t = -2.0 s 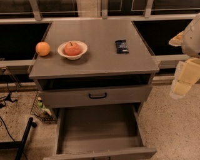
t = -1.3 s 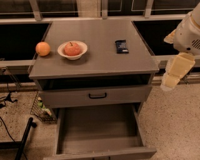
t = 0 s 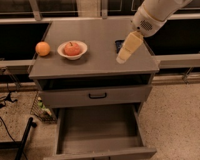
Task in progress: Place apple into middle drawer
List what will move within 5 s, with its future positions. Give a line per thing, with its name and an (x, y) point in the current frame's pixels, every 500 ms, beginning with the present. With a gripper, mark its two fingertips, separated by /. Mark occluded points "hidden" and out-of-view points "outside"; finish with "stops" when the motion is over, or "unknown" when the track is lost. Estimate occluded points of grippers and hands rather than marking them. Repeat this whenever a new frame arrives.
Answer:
robot gripper with tan fingers: (120, 61)/(133, 29) (120, 60)/(133, 28) (116, 56)/(129, 26) (109, 50)/(122, 23) (100, 44)/(112, 20) (93, 43)/(105, 19) (86, 43)/(97, 21) (76, 46)/(87, 23) (73, 46)/(84, 24) (72, 47)/(82, 27) (70, 46)/(76, 30)

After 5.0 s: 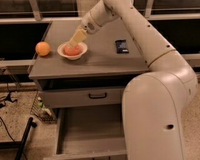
robot gripper with tan fingers: (70, 46)/(76, 30) (69, 47)/(75, 31) (68, 47)/(73, 33) (68, 51)/(72, 36) (68, 52)/(72, 38) (68, 53)/(71, 39) (68, 53)/(71, 39) (68, 53)/(71, 40) (68, 53)/(71, 40) stops

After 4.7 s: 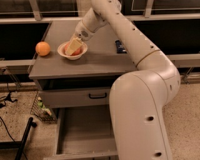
red apple: (72, 49) (72, 49) (72, 49) (72, 49) (71, 49) (71, 48) (72, 43) (75, 35) (82, 29) (85, 29) (85, 34)
robot gripper with tan fingers: (67, 54)/(70, 41) (68, 54)/(71, 42) (69, 55)/(71, 43) (70, 55)/(71, 43) (69, 55)/(71, 43) (68, 53)/(70, 42) (69, 48)/(71, 37) (73, 41)/(75, 28) (78, 35)/(82, 22) (81, 34)/(86, 21) (81, 40)/(86, 26)

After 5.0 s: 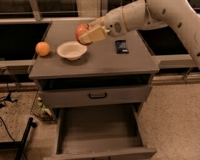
red apple: (85, 34) (87, 49) (89, 64) (90, 77) (89, 88) (90, 96) (90, 101) (91, 108) (93, 115) (95, 119) (96, 121)
robot gripper with tan fingers: (81, 40)/(86, 26) (83, 56)/(87, 40) (85, 71)/(89, 55) (86, 85)/(89, 68) (86, 96)/(90, 79) (86, 104)/(90, 87) (87, 110)/(90, 92) (88, 117)/(91, 100) (90, 123)/(93, 106) (91, 127)/(95, 110) (93, 129)/(96, 112)

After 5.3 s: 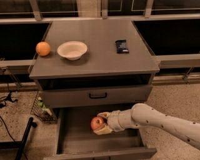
red apple: (98, 124) (99, 127) (99, 128) (98, 128) (97, 128) (97, 129) (97, 130) stops
robot gripper with tan fingers: (95, 132)/(97, 115) (96, 135)/(98, 119) (96, 136)/(98, 120) (95, 136)/(98, 120) (95, 136)/(97, 121) (95, 136)/(97, 121) (95, 137)/(97, 122) stops

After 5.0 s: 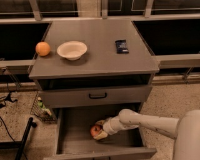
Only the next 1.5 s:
robot gripper with tan fingers: (94, 138)/(96, 123) (95, 141)/(97, 121) (97, 143)/(98, 118) (97, 145)/(99, 117)

